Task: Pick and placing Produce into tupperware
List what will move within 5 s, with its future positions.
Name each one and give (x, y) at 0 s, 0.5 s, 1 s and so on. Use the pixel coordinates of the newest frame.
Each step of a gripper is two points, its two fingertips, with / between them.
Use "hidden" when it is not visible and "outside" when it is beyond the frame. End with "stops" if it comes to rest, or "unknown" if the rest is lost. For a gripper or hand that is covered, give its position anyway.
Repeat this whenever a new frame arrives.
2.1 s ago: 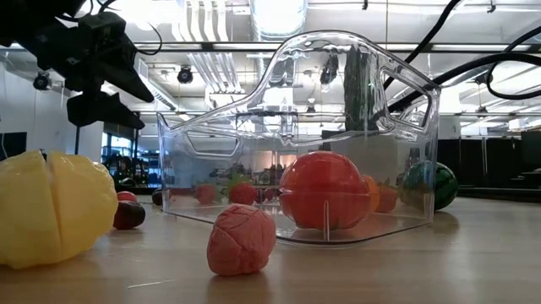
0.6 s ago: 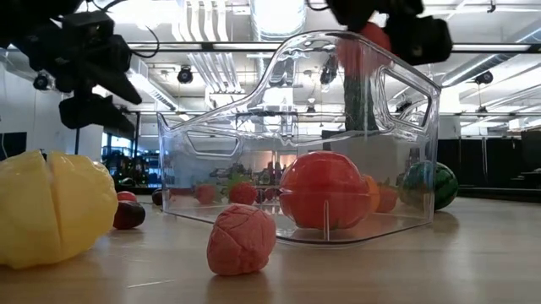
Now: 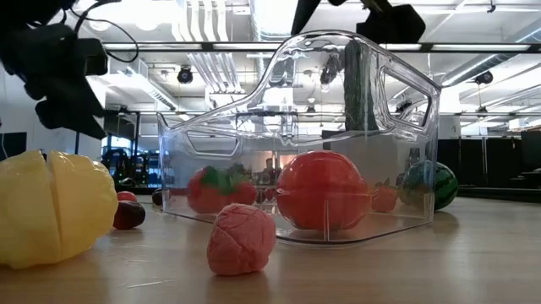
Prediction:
robot's left gripper: (104, 136)/(103, 118) (110, 135)/(104, 120) (90, 180)/(80, 171) (79, 198)/(56, 196) (77, 208)/(53, 212) (74, 211)/(67, 212) (123, 137)/(121, 137) (185, 76)/(182, 74) (217, 81)/(209, 74) (166, 50)/(164, 45) (159, 53)/(158, 46)
robot's right gripper: (298, 36)/(338, 68) (311, 18)/(349, 46) outside/(354, 10) outside/(373, 9) (362, 12)/(388, 25) (363, 10)/(388, 24) (364, 9)/(389, 23) (369, 11)/(392, 25) (384, 9)/(405, 22) outside/(399, 7) (398, 34)/(415, 51)

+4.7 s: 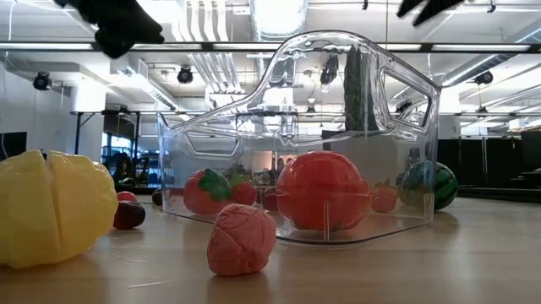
robot's left gripper: (163, 40)/(162, 34) (151, 69)/(149, 63) (138, 120)/(137, 116) (125, 165)/(123, 164) (122, 171)/(121, 170) (126, 161)/(125, 160) (128, 164)/(126, 163) (129, 170)/(127, 170) outside outside outside
robot's right gripper: (399, 20)/(414, 29) (409, 58)/(424, 71) (403, 53)/(422, 69) (399, 43)/(419, 62) (396, 41)/(419, 63) (396, 40)/(419, 63) (391, 32)/(412, 51) (386, 23)/(405, 38) (385, 23)/(404, 39) (386, 24)/(404, 40) (388, 28)/(407, 42)

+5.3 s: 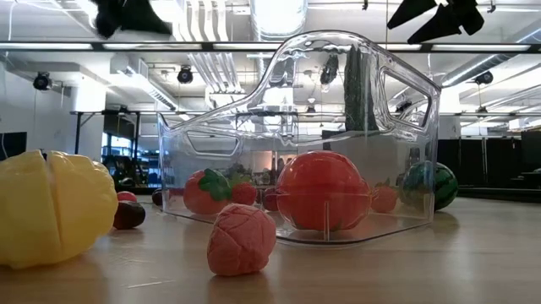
robot's left gripper: (170, 38)/(172, 36) (145, 91)/(148, 91) (172, 118)/(168, 122) (170, 144)/(169, 145) (168, 178)/(162, 179) (166, 186)/(161, 188) (164, 200)/(158, 202) (162, 196)/(158, 198) (165, 197)/(164, 198) (187, 160)/(186, 160) (217, 69)/(216, 66)
robot's right gripper: (388, 28)/(407, 42) (388, 29)/(407, 43) (397, 33)/(408, 54) (403, 30)/(416, 52) (403, 27)/(418, 50) (401, 31)/(418, 49) stops

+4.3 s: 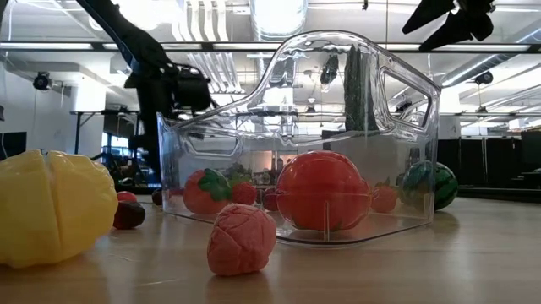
robot's left gripper: (173, 188)/(172, 188) (202, 105)/(201, 103) (232, 68)/(232, 63) (232, 88)/(234, 64) (202, 23)/outside (195, 55)/(191, 37) (216, 54)/(215, 39) (201, 59)/(200, 44) (214, 44)/(213, 28) (222, 59)/(225, 41) (222, 58)/(225, 40)
robot's right gripper: (403, 34)/(419, 50) (403, 34)/(418, 50) (405, 32)/(418, 52) (409, 28)/(418, 53) (386, 20)/(402, 49) outside/(362, 37) outside outside/(344, 37) outside/(369, 31) outside/(370, 6) outside/(371, 8)

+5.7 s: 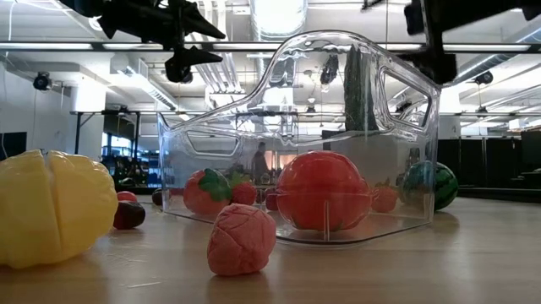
green striped toy watermelon: (429, 186) (429, 186) (429, 186) (429, 186) (429, 186) (423, 185) (416, 185) (418, 185) (431, 186) (435, 174) (436, 160)
robot's right gripper: (361, 17)/(372, 63) (408, 113)/(431, 141) (426, 148)/(433, 158) (427, 171)/(431, 174) (423, 191)/(427, 190) (426, 204)/(437, 202) (423, 201)/(431, 199) (421, 201)/(431, 198) (421, 204)/(437, 195) (428, 206)/(438, 198) (414, 171)/(427, 170)

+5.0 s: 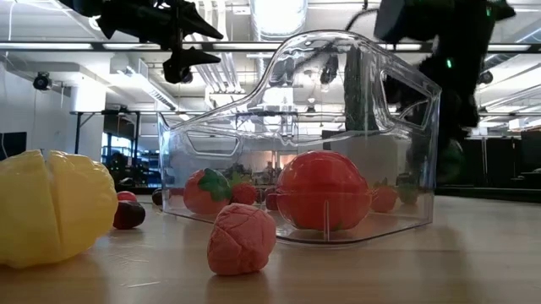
green striped toy watermelon: (436, 160) (356, 62) (304, 42) (299, 95) (295, 149) (292, 180) stops
robot's left gripper: (220, 59)/(223, 40) (220, 60)/(223, 42) (200, 58)/(198, 37) (172, 50)/(170, 27) (135, 36)/(130, 9) (134, 29)/(127, 1) (155, 46)/(148, 22) (165, 49)/(158, 29) (170, 57)/(164, 38) (171, 60)/(165, 40) (171, 63)/(166, 44)
robot's right gripper: (414, 171)/(427, 170) (327, 59)/(348, 82) (268, 46)/(303, 75) (260, 43)/(312, 80) (366, 89)/(426, 89) (362, 144)/(412, 137) (378, 175)/(429, 168) (394, 196)/(444, 192) (401, 201)/(441, 198) (410, 201)/(436, 199) (376, 173)/(395, 173)

